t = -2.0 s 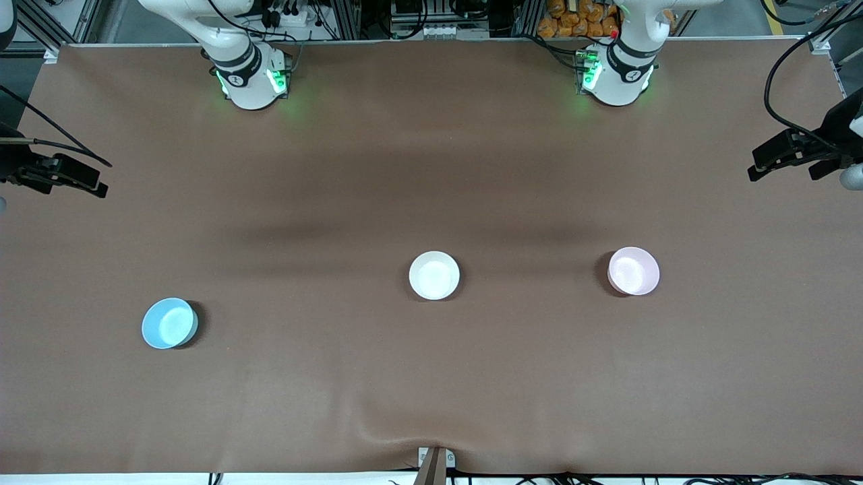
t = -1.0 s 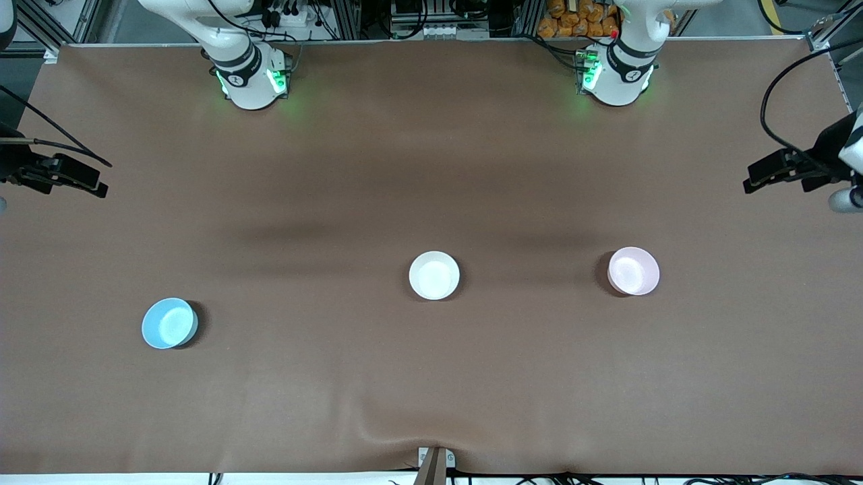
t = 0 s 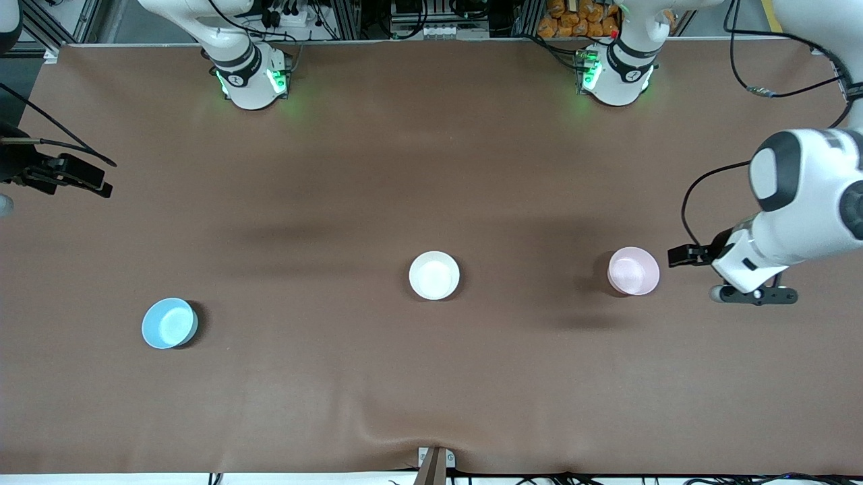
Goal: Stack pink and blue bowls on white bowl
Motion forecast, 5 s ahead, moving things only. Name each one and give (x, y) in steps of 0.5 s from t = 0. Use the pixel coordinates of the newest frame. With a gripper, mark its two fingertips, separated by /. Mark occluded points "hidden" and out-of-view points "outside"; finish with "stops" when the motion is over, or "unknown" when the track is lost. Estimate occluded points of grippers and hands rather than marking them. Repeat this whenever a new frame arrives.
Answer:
pink bowl: (634, 271) (634, 271) (634, 271) (634, 271) (633, 272) (626, 281) (590, 289) (505, 279) (444, 273) (429, 273) (432, 272)
robot's left gripper: (672, 264)/(715, 265) (655, 266)/(695, 269) (651, 277)/(685, 280) (650, 277)/(674, 279) (651, 277)/(664, 279) (652, 283)/(652, 283) (618, 292)/(619, 292) (528, 276)/(529, 276) (467, 273)/(468, 273) (452, 272)/(453, 272) (455, 268)/(456, 268)
robot's right gripper: (58, 189)/(108, 192) (62, 190)/(113, 192) (62, 190)/(113, 192) (63, 191)/(114, 193) (64, 191)/(114, 194) (66, 192)/(116, 195) (66, 193)/(117, 195) (65, 193)/(115, 195) (65, 196)/(115, 198) (88, 258)/(130, 264) (130, 289)/(168, 293)

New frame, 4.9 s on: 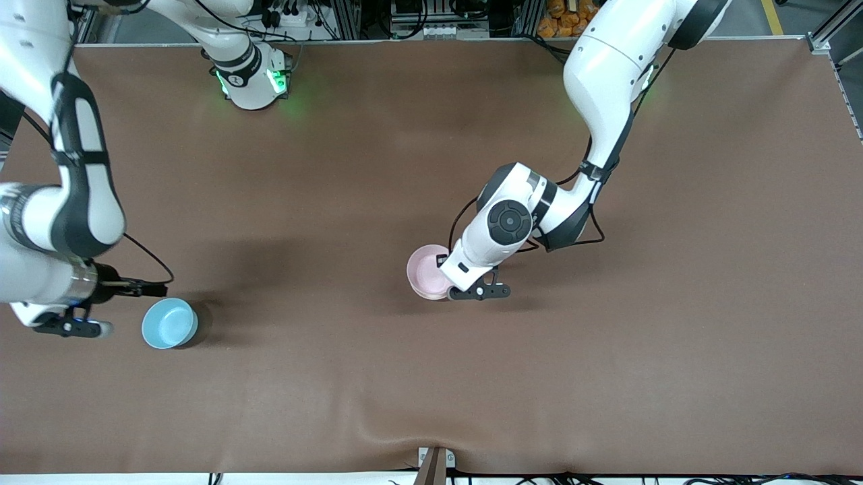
blue bowl: (170, 323) (170, 323) (170, 323) (168, 323) (165, 323) (161, 326) (173, 322) (228, 307) (309, 293) (372, 282) (403, 275)
robot's left gripper: (455, 269)/(456, 269) (454, 267)/(457, 267) (442, 273)/(472, 271) (516, 307)/(556, 306) (608, 310)/(651, 310) (693, 274)/(744, 279) (734, 194)/(790, 198) (750, 166)/(805, 167) (752, 169)/(808, 170) stops
robot's right gripper: (125, 287)/(163, 291) (135, 303)/(171, 304) (123, 323)/(162, 321) (116, 328)/(154, 323) (133, 329)/(149, 327) (141, 330)/(143, 329) (147, 325)/(149, 325) (205, 304)/(206, 304) (297, 286)/(298, 286) (350, 277)/(351, 278) (399, 259)/(401, 260)

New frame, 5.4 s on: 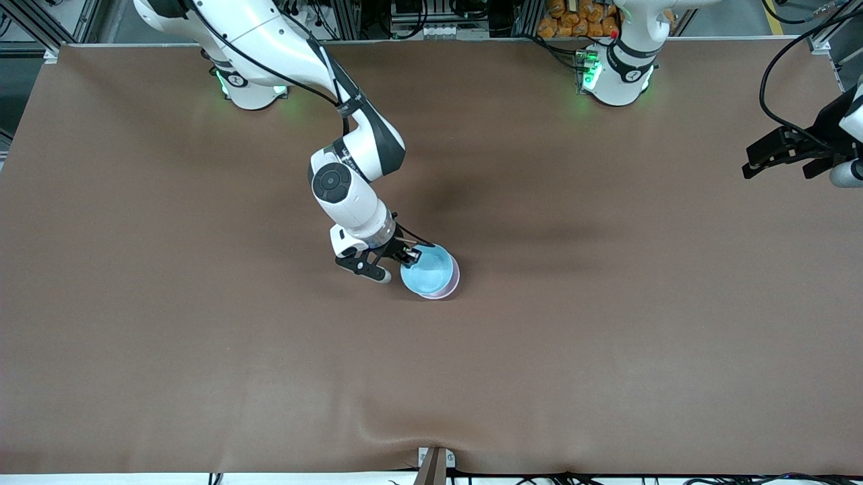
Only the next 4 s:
robot's right gripper: (407, 264)/(409, 264) (409, 265)/(410, 265) (403, 265)/(418, 270) (349, 268)/(381, 282) (243, 263)/(277, 273) (132, 236)/(174, 241) (60, 209)/(110, 209) (37, 187)/(90, 187) (31, 182)/(85, 184)

